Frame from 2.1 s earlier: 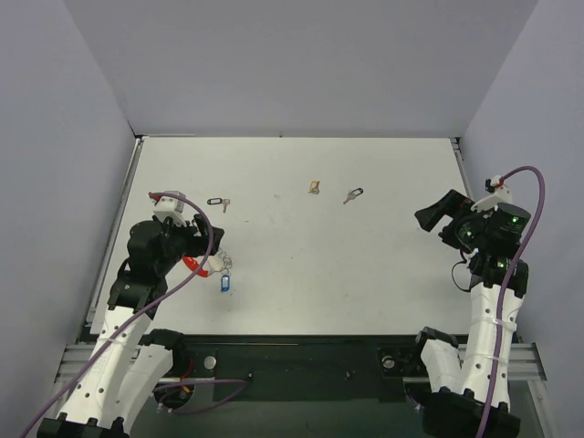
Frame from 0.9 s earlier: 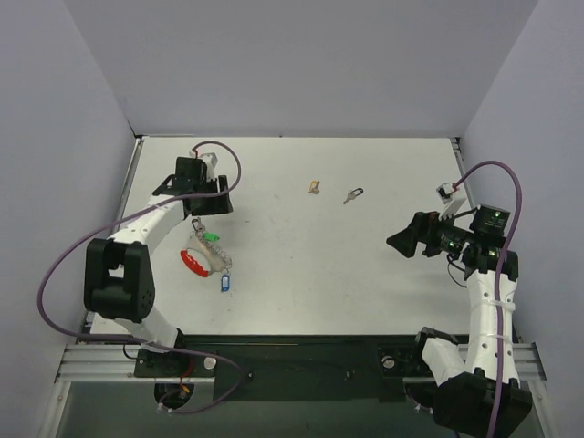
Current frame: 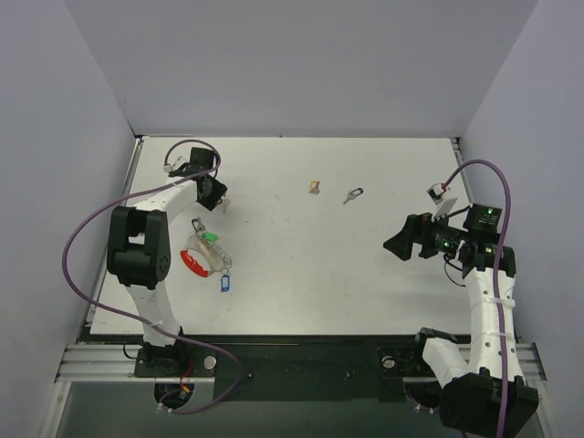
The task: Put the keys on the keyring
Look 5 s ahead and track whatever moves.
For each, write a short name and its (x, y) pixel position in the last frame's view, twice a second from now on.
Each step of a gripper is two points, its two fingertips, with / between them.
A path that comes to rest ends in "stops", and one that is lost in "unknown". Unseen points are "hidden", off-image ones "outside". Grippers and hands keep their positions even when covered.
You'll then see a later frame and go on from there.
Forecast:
key with black tag: (219, 203) (219, 203) (219, 203) (224, 199) (258, 195) (311, 270) (324, 297) (342, 295) (350, 295) stops
robot's left gripper: (216, 205)/(222, 197) (218, 207)/(223, 199) (220, 203)/(223, 199) (225, 196)/(225, 196) (264, 186)/(264, 186) (314, 270)/(314, 270) (329, 295)/(329, 295) (347, 294)/(347, 294) (355, 293)/(355, 293) stops
robot's right gripper: (385, 244)/(408, 236) (384, 245)/(407, 237) (383, 246)/(407, 238) (384, 246)/(407, 238) (378, 259)/(398, 244) (378, 284)/(378, 253) (369, 312)/(360, 287) (363, 303)/(360, 287) (362, 300)/(360, 290) (360, 299)/(359, 292) (359, 301)/(358, 294)

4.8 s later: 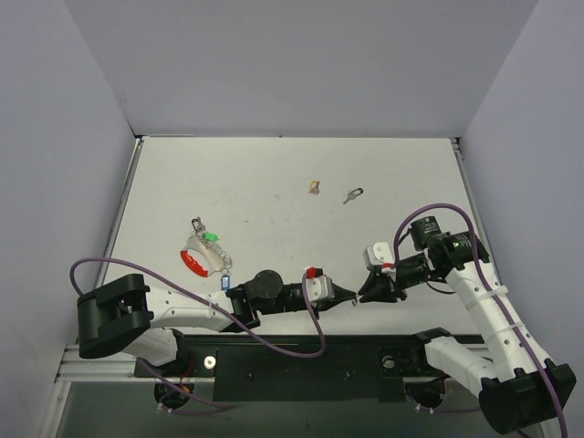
key with black tag: (352, 297) (353, 295) (356, 299) (366, 297) (385, 286) (402, 280) (404, 271) (394, 261) (390, 257) stops
robot's left gripper: (356, 295)/(356, 295) (357, 295)/(357, 295) (358, 295)/(358, 295) (347, 283)/(351, 301) (280, 242)/(294, 261) (258, 263)/(271, 283) (253, 264)/(266, 283) stops
robot's right gripper: (360, 300)/(358, 294) (359, 301)/(357, 295) (359, 299)/(358, 296) (363, 299)/(362, 296) (384, 284)/(385, 282) (414, 280)/(415, 278) (408, 266)/(410, 265) (393, 255)/(395, 253) (388, 254)/(390, 252) stops

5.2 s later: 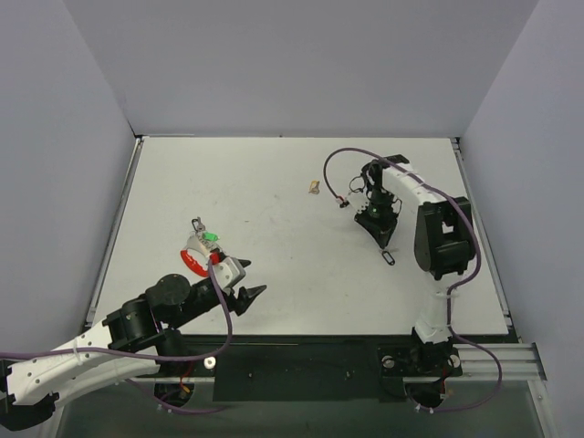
robot's left gripper: (251, 263)/(266, 285) (250, 256)/(272, 271) (226, 251)/(250, 250) (223, 253)/(239, 259) (226, 261)/(237, 264) (224, 261)/(236, 261) (223, 258)/(234, 258) (224, 265)/(234, 264) stops
robot's right gripper: (383, 249)/(385, 246) (386, 246)/(396, 238) (372, 250)/(384, 239) (372, 252)/(383, 240) stops

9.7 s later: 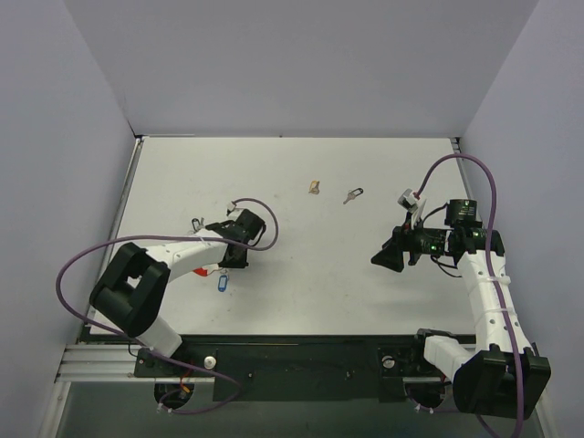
large keyring with red handle and tags: (205, 255) (206, 255) (207, 254) (209, 252) hidden hidden hidden (264, 263) (278, 260) (289, 259) (294, 262)
robot's left gripper: (227, 264)/(233, 265) (226, 264)/(229, 264) (226, 263)/(226, 263) (227, 256)/(227, 256) (229, 247)/(229, 247) (234, 237)/(234, 237) (248, 244)/(248, 244) (266, 247)/(266, 247) (278, 238)/(278, 238) (287, 242)/(287, 242) (288, 242)/(288, 242)
robot's right gripper: (372, 259)/(382, 247) (372, 260)/(382, 247) (372, 260)/(382, 248) (372, 261)/(382, 248) (372, 261)/(382, 248) (366, 268)/(373, 253) (347, 273)/(342, 248) (329, 272)/(320, 248) (320, 253)/(311, 231) (306, 251)/(298, 234) (300, 252)/(294, 240)

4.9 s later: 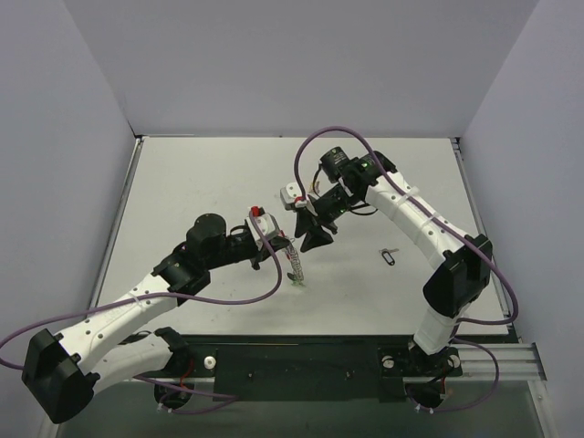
large keyring with red handle and tags: (294, 262) (294, 261) (295, 265) (297, 269) (298, 274) (299, 277) (299, 276) (299, 276) (299, 276) (298, 277) (294, 278)
robot's left gripper: (288, 242)/(288, 242) (289, 242)/(289, 242) (289, 244)/(289, 244) (282, 245)/(288, 254) (276, 245)/(285, 260) (288, 249)/(293, 259) (292, 252)/(296, 260) (296, 251)/(298, 257) (298, 254)/(299, 256) (300, 257)/(300, 257) (291, 258)/(291, 258)
robot's right gripper: (301, 251)/(295, 239) (295, 249)/(292, 243) (294, 249)/(293, 246) (297, 256)/(296, 254) (301, 260)/(300, 257) (303, 262)/(303, 260) (302, 262)/(302, 260) (302, 263)/(302, 260) (302, 263)/(302, 260) (303, 265)/(302, 260) (329, 271)/(325, 248)

